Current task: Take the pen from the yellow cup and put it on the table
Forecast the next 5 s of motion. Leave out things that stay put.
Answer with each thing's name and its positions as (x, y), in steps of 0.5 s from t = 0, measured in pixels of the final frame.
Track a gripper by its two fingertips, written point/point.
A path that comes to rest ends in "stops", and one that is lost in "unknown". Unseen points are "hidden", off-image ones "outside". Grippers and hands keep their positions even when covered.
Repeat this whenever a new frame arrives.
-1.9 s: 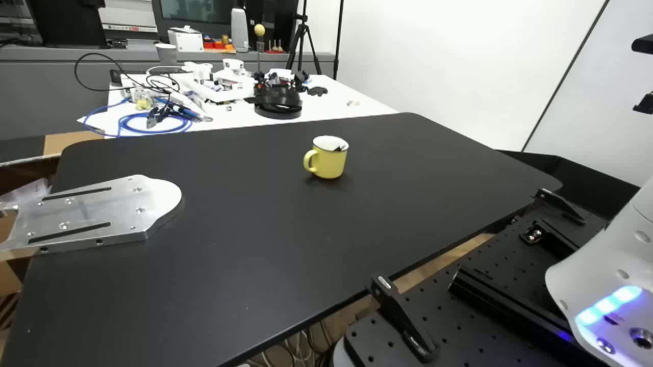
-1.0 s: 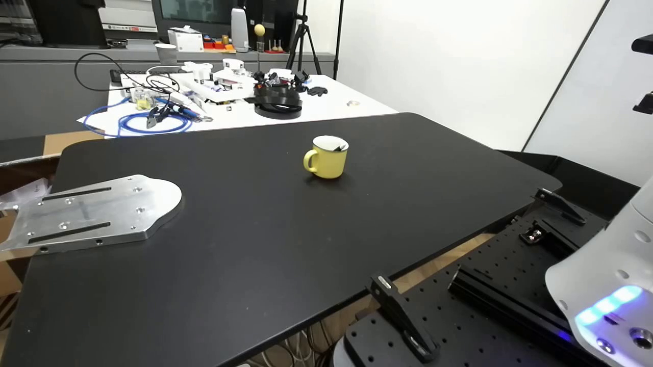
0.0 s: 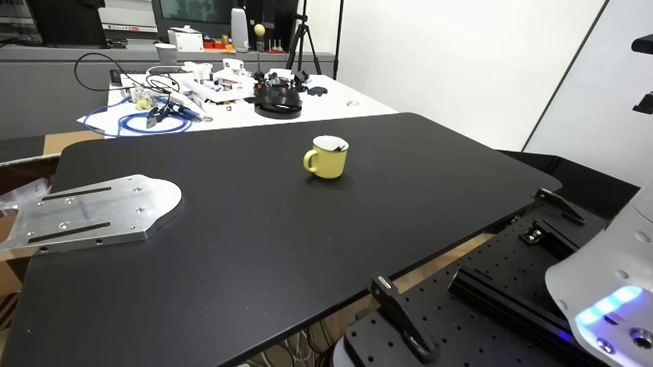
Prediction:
gripper: outside outside (335, 32)/(305, 36) (341, 63)/(312, 70) (333, 81)/(303, 84) (338, 95)/(309, 96) (343, 115)/(315, 117) (345, 129)/(318, 130) (354, 135)/(326, 135) (359, 140)/(331, 140) (359, 143)/(330, 143)

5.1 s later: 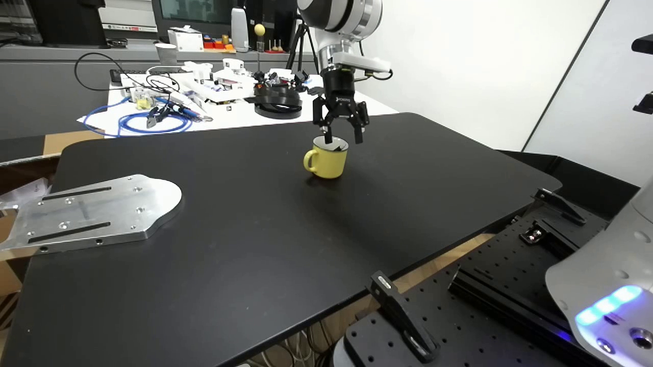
black and silver pen: (331, 159) (331, 159) (331, 159) (331, 159) (331, 159) (330, 157) (326, 141) (319, 99) (295, 89) (299, 116) (302, 143)
gripper: (358, 143)/(330, 143) (349, 146)/(335, 146) (342, 144)/(341, 144) (351, 145)/(336, 144) (353, 146)/(335, 146) (346, 148)/(342, 148) (342, 131)/(338, 131) (340, 77)/(336, 75) (311, 77)/(307, 76) (297, 112)/(294, 113) (312, 144)/(309, 145)

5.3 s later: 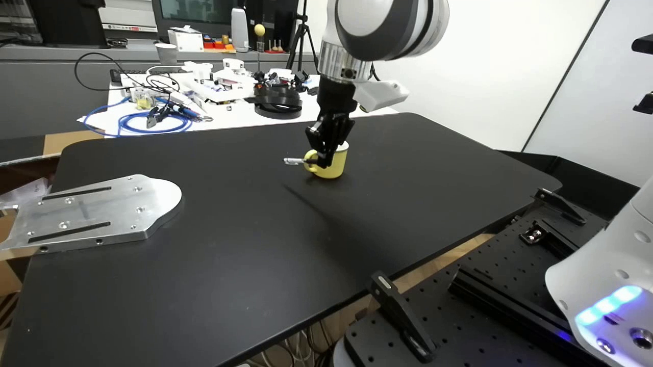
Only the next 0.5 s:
black and silver pen: (304, 161) (327, 178)
gripper: (324, 163)/(321, 164) (347, 181)/(345, 183)

